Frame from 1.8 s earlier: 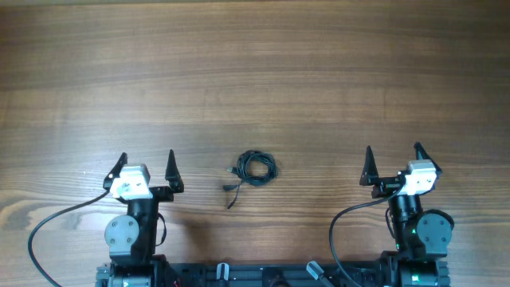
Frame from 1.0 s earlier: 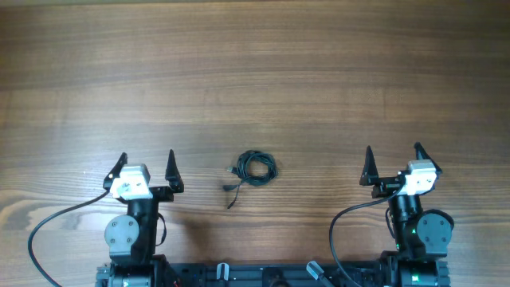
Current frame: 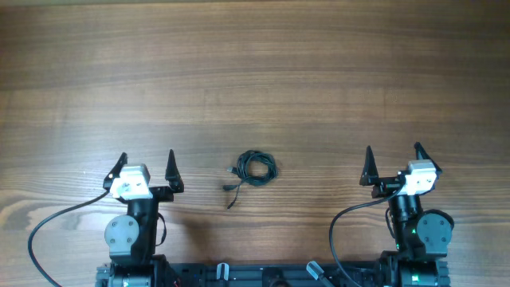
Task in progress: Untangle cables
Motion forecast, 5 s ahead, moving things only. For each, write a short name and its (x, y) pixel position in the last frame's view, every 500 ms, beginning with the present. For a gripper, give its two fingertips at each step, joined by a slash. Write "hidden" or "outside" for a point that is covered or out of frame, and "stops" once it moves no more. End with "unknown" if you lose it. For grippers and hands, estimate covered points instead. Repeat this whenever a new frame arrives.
thick black USB cable: (256, 168) (256, 168) (256, 168) (256, 168) (256, 168) (256, 168) (256, 168) (254, 167) (252, 164) (245, 153) (246, 142)
thin black cable: (252, 173) (252, 173) (252, 173) (252, 173) (252, 173) (252, 173) (252, 173) (251, 172) (249, 170) (244, 159) (248, 149)
robot's left gripper: (127, 154)/(170, 151) (125, 151)/(170, 149) (140, 140)/(184, 149) (149, 115)/(189, 124) (202, 107)/(235, 112) (230, 143)/(248, 142) (236, 164)/(250, 165) (237, 162)/(242, 161) (238, 164)/(239, 163) (235, 136)/(236, 136) (232, 149)/(232, 148)
robot's right gripper: (370, 147)/(415, 144) (370, 147)/(415, 144) (370, 147)/(415, 144) (370, 147)/(415, 144) (370, 147)/(415, 144) (370, 147)/(415, 144) (370, 147)/(415, 144) (370, 147)/(415, 144) (370, 147)/(415, 144) (368, 148)/(412, 144) (372, 144)/(374, 149)

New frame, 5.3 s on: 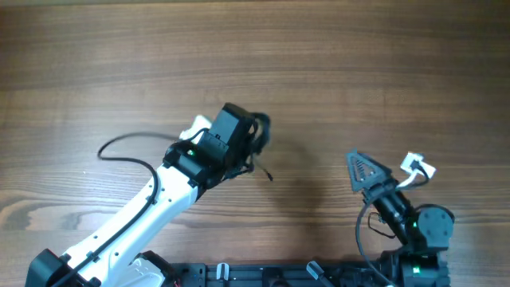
thick black USB cable: (253, 137) (269, 134) (270, 138) (267, 143) (265, 147) (264, 147) (262, 146) (259, 145) (228, 126) (237, 127) (241, 127)
thin black cable: (255, 144) (268, 141) (268, 145) (265, 150) (262, 154) (261, 155) (259, 154) (257, 152) (232, 132) (238, 131) (243, 131)
robot's left gripper: (243, 145)/(243, 145) (262, 136)/(262, 136) (259, 140)/(259, 140) (260, 140)/(260, 140) (215, 136)/(239, 125) (230, 141)/(253, 141) (251, 150)/(255, 150) (250, 147)/(250, 147) (216, 134)/(216, 133) (229, 140)/(230, 140) (232, 141)/(232, 141)
robot's right gripper: (350, 151)/(358, 153) (318, 149)/(317, 150) (287, 124)/(292, 124) (281, 132)/(282, 132) (279, 140)/(279, 140) (278, 142)/(278, 142) (278, 144)/(278, 144) (278, 144)/(278, 143) (258, 151)/(265, 139) (241, 149)/(259, 135) (245, 149)/(255, 140)

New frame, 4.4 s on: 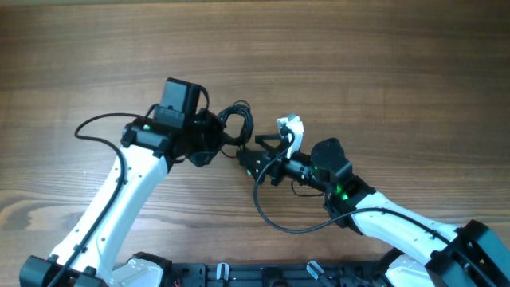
thick black USB cable: (236, 128) (240, 127) (245, 126) (246, 124) (269, 118) (279, 127) (277, 123) (252, 107) (281, 117) (290, 122) (294, 124)
thin black cable: (237, 132) (242, 131) (246, 131) (254, 142) (270, 131) (279, 135) (280, 136) (258, 121) (288, 134) (293, 137) (303, 134)
robot's left gripper: (226, 138)/(227, 138) (232, 141)/(232, 141) (241, 140)/(241, 140) (232, 128)/(232, 128) (264, 127)/(264, 127) (266, 128)/(267, 128) (279, 136)/(279, 136) (244, 112)/(244, 112) (271, 121)/(271, 121) (283, 124)/(283, 124) (288, 124)/(288, 124)
robot's right gripper: (239, 152)/(257, 138) (246, 148)/(256, 139) (248, 148)/(249, 147) (261, 150)/(261, 150) (266, 142)/(266, 142) (274, 136)/(275, 137) (279, 121)/(285, 125) (299, 108)/(314, 104) (301, 115)/(316, 109) (308, 105)/(325, 104) (328, 106)/(347, 116)

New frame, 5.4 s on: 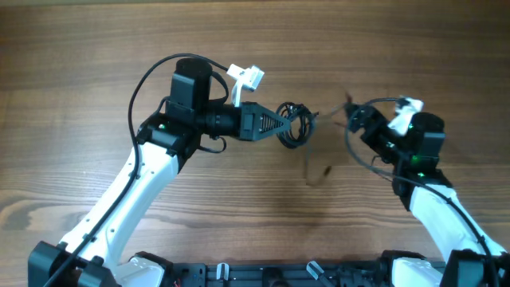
thick black USB cable: (295, 125) (294, 124) (298, 117) (300, 112) (294, 111) (287, 109) (284, 108) (293, 107) (302, 105) (309, 103) (309, 101)
thin black cable: (313, 135) (311, 140) (310, 134) (308, 130) (301, 128) (294, 126) (289, 125) (298, 126) (307, 127) (313, 126) (306, 118)
robot's left gripper: (288, 124)/(288, 124) (286, 120)/(286, 120) (285, 100)/(286, 100) (299, 112)/(299, 111) (308, 110)/(309, 110) (309, 113)/(310, 113) (278, 89)/(279, 89) (265, 75)/(265, 75) (283, 92)/(283, 92) (272, 103)/(273, 102) (289, 95)/(289, 95)
robot's right gripper: (352, 107)/(370, 125) (338, 115)/(353, 129) (307, 126)/(320, 121) (308, 113)/(318, 117) (315, 116)/(329, 135) (344, 117)/(361, 138) (344, 121)/(359, 140) (318, 131)/(329, 123) (306, 108)/(313, 105) (334, 96)/(334, 96) (343, 101)/(350, 98)

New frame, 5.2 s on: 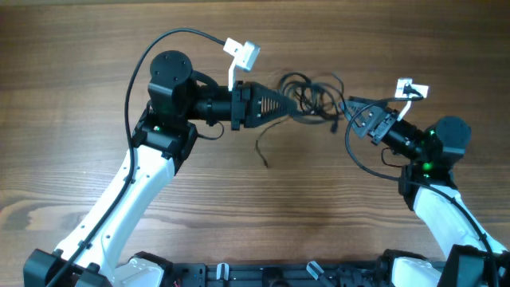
thick black USB cable: (309, 100) (309, 112) (307, 111) (297, 112) (267, 101) (291, 107) (300, 113) (276, 105) (207, 77) (218, 72) (255, 128)
thin black cable: (303, 115) (306, 128) (311, 134) (321, 125) (268, 105) (284, 131) (308, 133) (342, 130) (368, 140) (342, 145) (328, 147)
robot's left gripper: (294, 108)/(294, 108) (295, 112)/(295, 112) (306, 107)/(306, 107) (273, 114)/(273, 114) (252, 97)/(252, 97) (284, 97)/(284, 97) (297, 105)/(297, 105) (260, 92)/(259, 92) (184, 63)/(184, 62) (201, 57)/(201, 57) (243, 113)/(254, 94)
robot's right gripper: (340, 103)/(349, 99) (338, 97)/(351, 103) (316, 105)/(331, 109) (390, 112)/(400, 131) (365, 114)/(380, 131) (324, 122)/(331, 101) (331, 103)/(331, 103) (396, 131)/(396, 131) (443, 153)/(444, 153) (407, 109)/(408, 110) (365, 100)/(372, 102)

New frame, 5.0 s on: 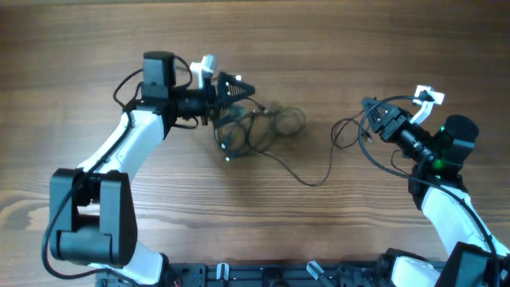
thin black cable: (328, 147) (325, 147) (324, 160) (324, 163) (324, 163) (320, 160) (315, 150) (311, 136) (308, 129) stops
robot's left gripper: (243, 113)/(254, 94) (233, 126)/(256, 108) (226, 124)/(251, 108) stops
robot's right gripper: (365, 100)/(372, 102) (354, 89)/(366, 103) (346, 121)/(379, 141) (348, 136)/(387, 151) (326, 159)/(364, 172) (325, 160)/(352, 177) (339, 156)/(339, 156) (339, 112)/(340, 112) (354, 117)/(355, 117) (325, 113)/(367, 109) (317, 137)/(344, 133)

